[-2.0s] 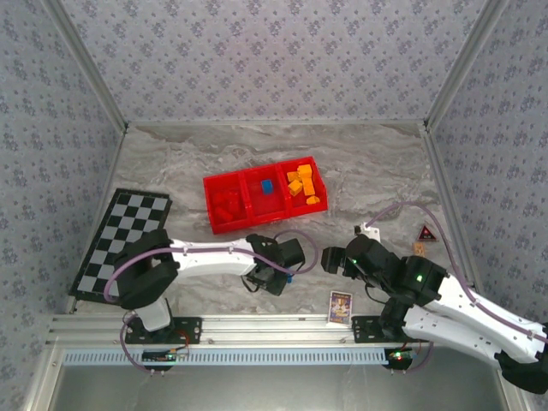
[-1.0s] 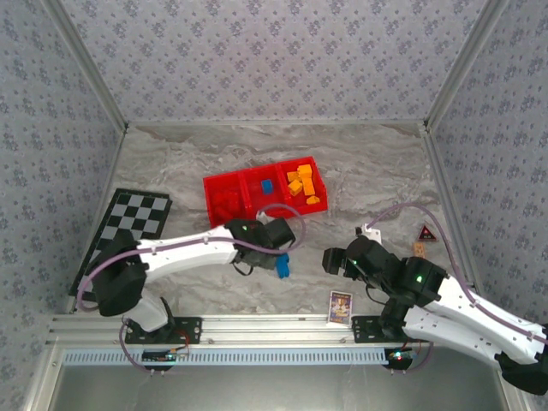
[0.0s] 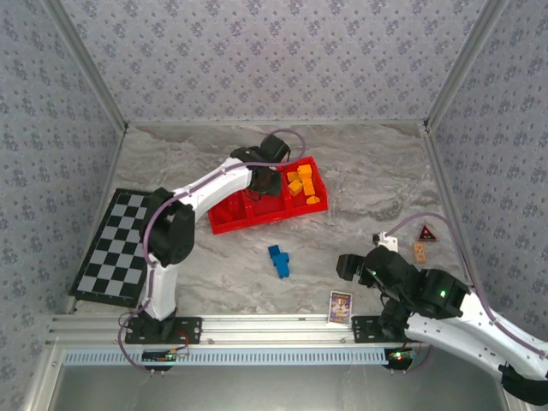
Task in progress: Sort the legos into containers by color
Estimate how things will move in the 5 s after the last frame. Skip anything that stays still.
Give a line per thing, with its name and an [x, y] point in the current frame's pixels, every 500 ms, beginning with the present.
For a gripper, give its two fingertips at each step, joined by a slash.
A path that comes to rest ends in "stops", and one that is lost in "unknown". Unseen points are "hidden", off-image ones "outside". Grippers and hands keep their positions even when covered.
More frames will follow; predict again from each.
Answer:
blue lego brick: [274, 251] [274, 251] [274, 251] [274, 251] [274, 251] [274, 251] hidden hidden hidden hidden [255, 191]
robot's left gripper: [262, 188]/[271, 189] [256, 194]/[277, 197] [257, 197]/[287, 203] [250, 231]/[276, 230] [258, 236]/[280, 232] [261, 246]/[281, 241] [263, 251]/[280, 248] [267, 249]/[276, 248] [274, 222]/[283, 221] [255, 183]/[264, 183] [251, 182]/[263, 183]

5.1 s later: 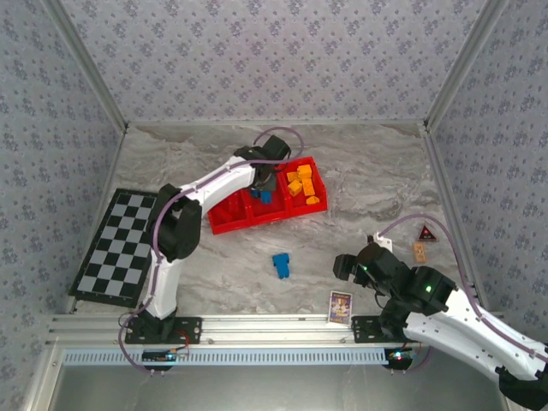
blue lego brick: [281, 259] [281, 259] [281, 259] [280, 259] [279, 260] [278, 260] [271, 247] hidden hidden [266, 205] [268, 206]
robot's left gripper: [249, 182]/[263, 183] [241, 177]/[271, 180] [269, 206]/[295, 221] [275, 243]/[296, 260] [278, 251]/[291, 264] [278, 251]/[285, 259] [272, 242]/[277, 246] [271, 210]/[277, 213] [257, 179]/[263, 181] [254, 181]/[266, 184] [240, 183]/[270, 189]

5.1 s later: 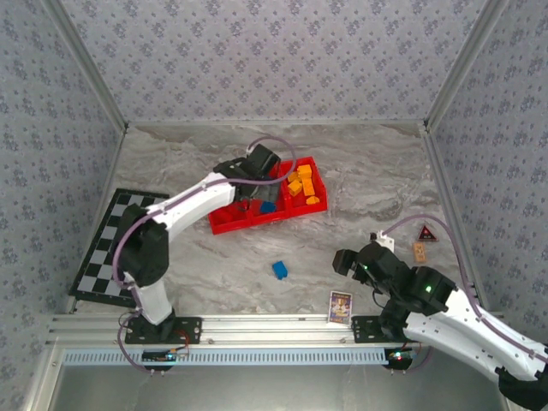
blue lego brick: [280, 270] [280, 270] [280, 270] [280, 270] hidden hidden hidden hidden [262, 193] stops
robot's left gripper: [239, 183]/[269, 189] [245, 250]/[277, 247] [259, 266]/[287, 255] [268, 268]/[291, 257] [271, 268]/[282, 263] [277, 262]/[285, 258] [258, 211]/[267, 209] [258, 187]/[267, 186] [259, 185]/[267, 185] [247, 184]/[268, 184] [218, 176]/[250, 177]

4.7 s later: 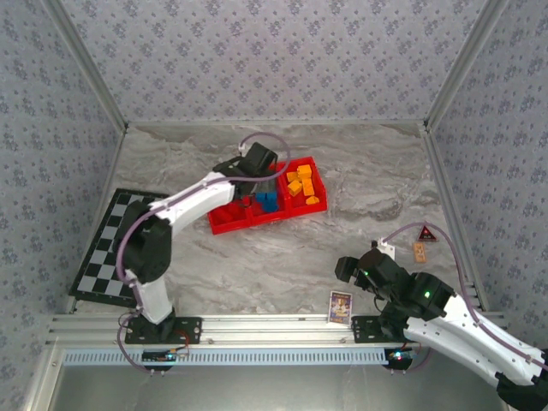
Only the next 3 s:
robot's left gripper: [239, 179]/[266, 179] [207, 181]/[239, 186] [181, 200]/[215, 206] [165, 213]/[200, 216] [149, 216]/[181, 214] [154, 200]/[183, 198] [147, 201]/[176, 195]
robot's right gripper: [342, 266]/[370, 275] [340, 254]/[371, 260] [347, 216]/[379, 215] [385, 219]/[416, 228] [367, 196]/[396, 199] stops

